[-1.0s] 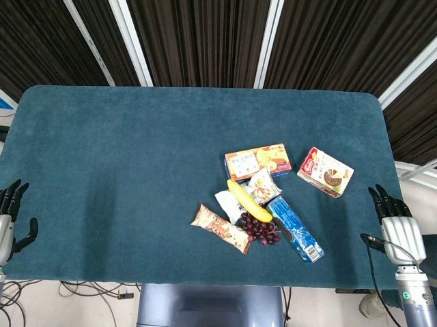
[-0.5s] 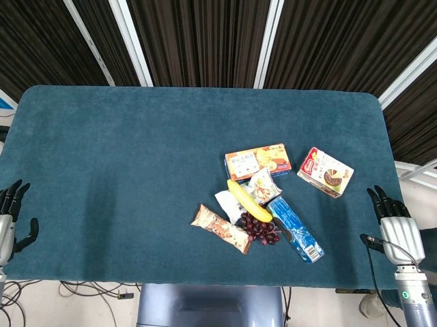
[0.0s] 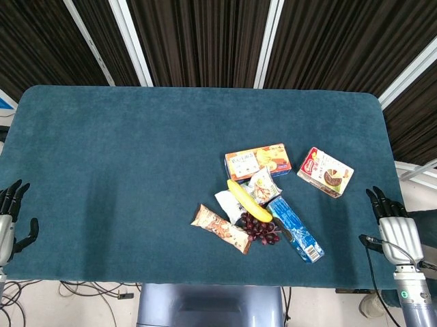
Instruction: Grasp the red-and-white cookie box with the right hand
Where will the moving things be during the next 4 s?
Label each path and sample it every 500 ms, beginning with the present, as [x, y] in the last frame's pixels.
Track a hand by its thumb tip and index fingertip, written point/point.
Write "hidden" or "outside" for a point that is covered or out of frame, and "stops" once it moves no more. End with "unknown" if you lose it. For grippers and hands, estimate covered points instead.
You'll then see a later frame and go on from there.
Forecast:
red-and-white cookie box: [325, 172] [325, 172] [325, 172] [325, 172] [326, 170] [324, 172] [323, 174] [320, 171] [307, 165]
right robot hand: [360, 237]/[367, 190] [353, 224]/[353, 175] [336, 196]/[337, 149] [317, 186]/[319, 144] [316, 186]/[319, 146] [317, 186]/[319, 147] [317, 187]/[320, 148] [314, 183]/[319, 147] [303, 182]/[306, 139]

